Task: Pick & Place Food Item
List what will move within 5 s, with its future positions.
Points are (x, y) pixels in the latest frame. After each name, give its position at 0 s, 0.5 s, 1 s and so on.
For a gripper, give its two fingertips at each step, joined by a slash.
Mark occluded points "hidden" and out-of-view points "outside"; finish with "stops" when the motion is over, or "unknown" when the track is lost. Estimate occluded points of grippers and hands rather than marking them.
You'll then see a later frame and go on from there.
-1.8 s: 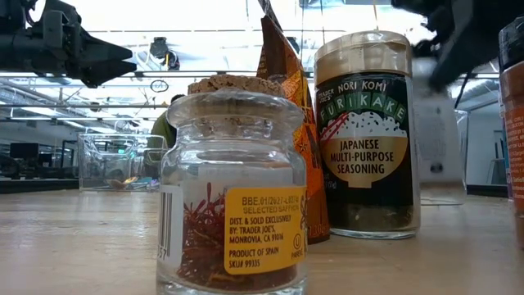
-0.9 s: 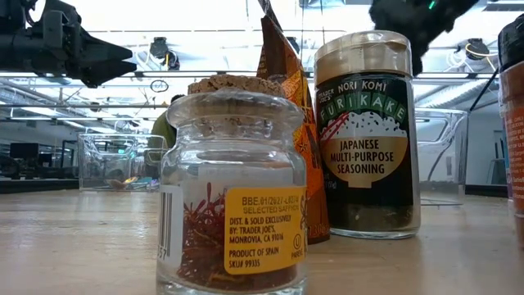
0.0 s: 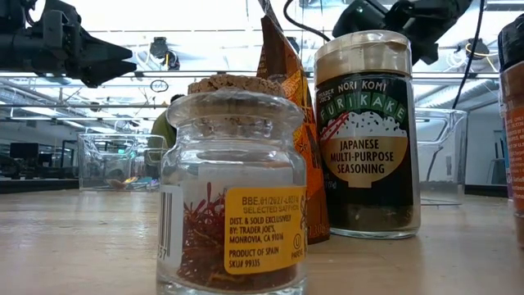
purple-labelled spice jar: (517, 143) (517, 143) (517, 143) (517, 143) (517, 143) (517, 143) (514, 140) (467, 89) (420, 37) (395, 10) hidden
robot's right gripper: (312, 140)/(321, 143) (310, 130)/(319, 133) (321, 10)/(314, 42) outside outside outside/(459, 33) outside/(471, 76) outside/(486, 78) outside/(460, 11) outside/(375, 7) (355, 72)/(360, 81)

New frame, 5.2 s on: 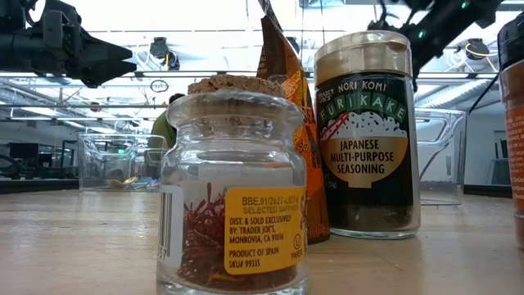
red spice jar with black lid: (517, 131) (517, 131) (517, 131) (517, 131) (517, 131) (517, 131) (517, 131) (517, 131) (515, 132) (508, 134) (502, 135)
robot's right gripper: (353, 98)/(360, 104) (346, 129)/(354, 133) (348, 138)/(358, 142) (346, 103)/(354, 113) outside outside outside/(464, 25) outside/(509, 60) outside/(484, 81) outside/(456, 94) outside/(437, 79)

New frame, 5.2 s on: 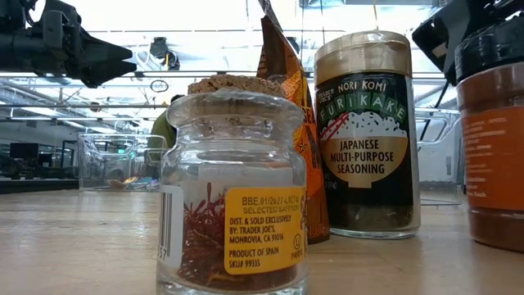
red spice jar with black lid: (499, 135) (495, 80) hidden hidden hidden hidden hidden hidden hidden hidden hidden
robot's right gripper: outside/(437, 78) outside/(444, 35) outside (371, 88)/(372, 91) (370, 136)/(373, 139) (367, 131)/(369, 135) (364, 73)/(358, 90) outside outside outside outside

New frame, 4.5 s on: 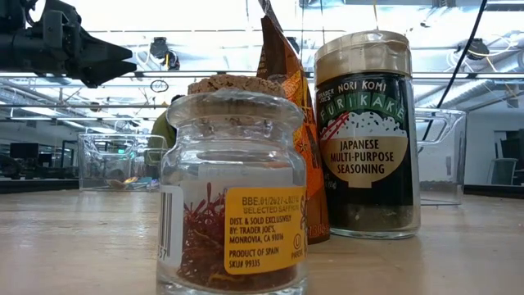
green-labelled spice jar: hidden hidden hidden hidden (433, 15) (355, 34) hidden hidden hidden hidden hidden
robot's right gripper: outside outside outside outside outside (341, 53)/(341, 62) (333, 108)/(336, 114) (327, 135)/(331, 137) (324, 134)/(328, 136) (326, 131)/(329, 137) (319, 68)/(317, 88)

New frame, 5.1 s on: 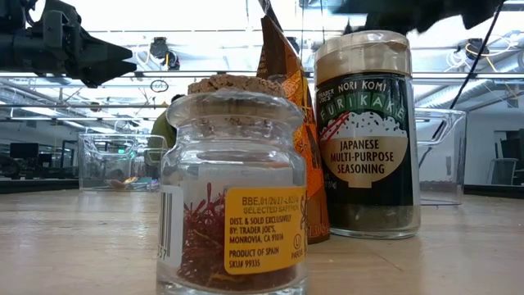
furikake seasoning jar: (368, 136) (368, 136) (367, 136) (366, 136) (364, 136) (357, 115) (359, 28) (384, 56) (397, 139) (397, 157) (398, 157)
robot's right gripper: (322, 31)/(312, 60) outside outside/(314, 21) (372, 21)/(314, 63) (376, 62)/(319, 92) (365, 76)/(324, 97) outside (389, 28)/(380, 47) (395, 112)/(393, 119) (395, 135)/(395, 137) (398, 136)/(393, 140)

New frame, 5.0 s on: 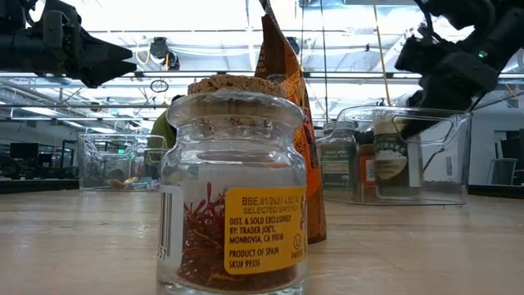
orange-brown snack pouch: (286, 133) (286, 133) (286, 133) (284, 133) (282, 133) (257, 141) (250, 149) stops
robot's right gripper: (398, 136)/(393, 140) (393, 129)/(386, 134) (373, 75)/(367, 94) outside outside/(246, 27) (251, 75)/(241, 86) (256, 73)/(247, 90) (256, 85)/(252, 94) (271, 18)/(271, 20) outside/(272, 13) (267, 70)/(262, 97)

